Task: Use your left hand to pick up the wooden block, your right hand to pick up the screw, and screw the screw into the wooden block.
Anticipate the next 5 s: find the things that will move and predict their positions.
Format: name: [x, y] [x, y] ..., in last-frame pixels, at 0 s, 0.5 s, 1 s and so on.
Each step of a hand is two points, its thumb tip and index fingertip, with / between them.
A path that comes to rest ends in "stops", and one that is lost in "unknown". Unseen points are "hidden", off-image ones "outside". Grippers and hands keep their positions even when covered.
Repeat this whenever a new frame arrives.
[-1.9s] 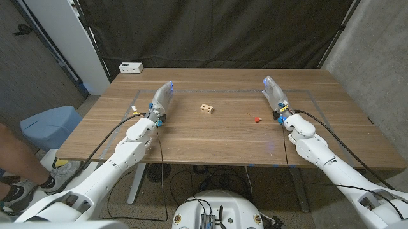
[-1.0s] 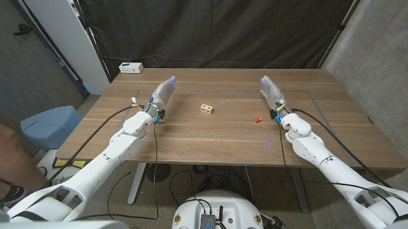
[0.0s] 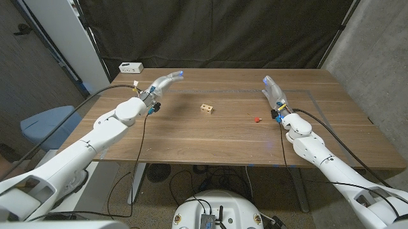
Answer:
left robot hand: [183, 78]/[182, 72] [190, 80]/[189, 72] [193, 83]/[196, 74] [194, 89]/[200, 78] [196, 94]/[203, 81] [197, 97]/[205, 84] [197, 98]/[207, 86] [198, 100]/[209, 89] [200, 103]/[210, 91] [202, 105]/[212, 94] [202, 108]/[212, 96]

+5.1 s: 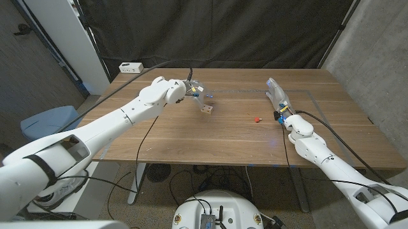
left robot hand: [202, 108]/[212, 97] [203, 110]/[212, 98] [203, 111]/[212, 104] stops

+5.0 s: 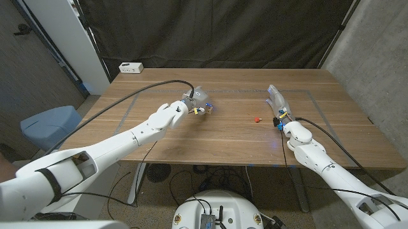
wooden block with holes: [207, 109] [207, 109] [207, 109] [207, 109] [207, 108] [207, 106] [209, 101] [213, 96] [216, 91] [220, 87] [222, 86]
left robot hand: [204, 114]/[211, 106] [205, 114]/[210, 106] [205, 113]/[210, 106] [206, 113]/[210, 106] [206, 113]/[210, 105] [206, 110]/[210, 102] [207, 106]/[210, 97] [211, 100]/[213, 92] [216, 96]/[216, 88] [220, 93]/[219, 85] [222, 91]/[220, 83]
right robot hand: [266, 100]/[269, 89] [267, 100]/[269, 89] [268, 101]/[270, 90] [268, 101]/[270, 90] [268, 100]/[270, 90] [268, 100]/[270, 89] [268, 98]/[270, 87] [270, 95]/[270, 84] [271, 93]/[269, 82] [271, 90]/[268, 82] [266, 85]/[268, 81]

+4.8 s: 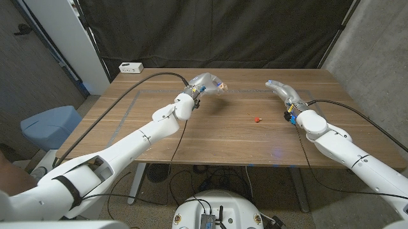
wooden block with holes: [221, 87] [223, 85] [225, 84] [226, 83] [227, 82] [228, 84] [229, 85] [230, 85] stops
left robot hand: [221, 92]/[220, 84] [224, 90]/[221, 83] [225, 88]/[222, 82] [227, 87]/[223, 81] [229, 87]/[224, 81] [230, 87]/[225, 82] [231, 89]/[226, 83] [232, 89]/[228, 83] stops
right robot hand: [268, 86]/[267, 81] [265, 85]/[268, 81] [264, 89]/[267, 82] [263, 92]/[266, 84] [263, 97]/[265, 87] [262, 102]/[262, 91] [263, 107]/[260, 95] [265, 109]/[259, 97] [265, 113]/[258, 100] [263, 116]/[254, 103] [263, 118]/[254, 106]

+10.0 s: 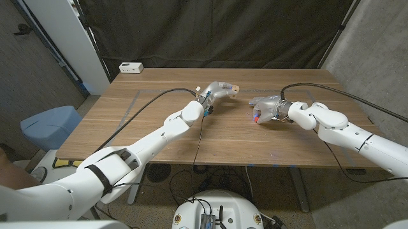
red-headed screw: [257, 119] [257, 119] [257, 119] [258, 118] [259, 117] [259, 114] [259, 111] [262, 107] [263, 102] [263, 98] [263, 92]
right robot hand: [258, 123]/[254, 116] [258, 123]/[254, 116] [258, 122]/[255, 116] [258, 122]/[256, 115] [258, 120]/[257, 113] [258, 118]/[258, 111] [259, 114]/[259, 108] [260, 111]/[262, 104] [261, 106]/[263, 100] [261, 101]/[264, 95] [261, 95]/[265, 90]

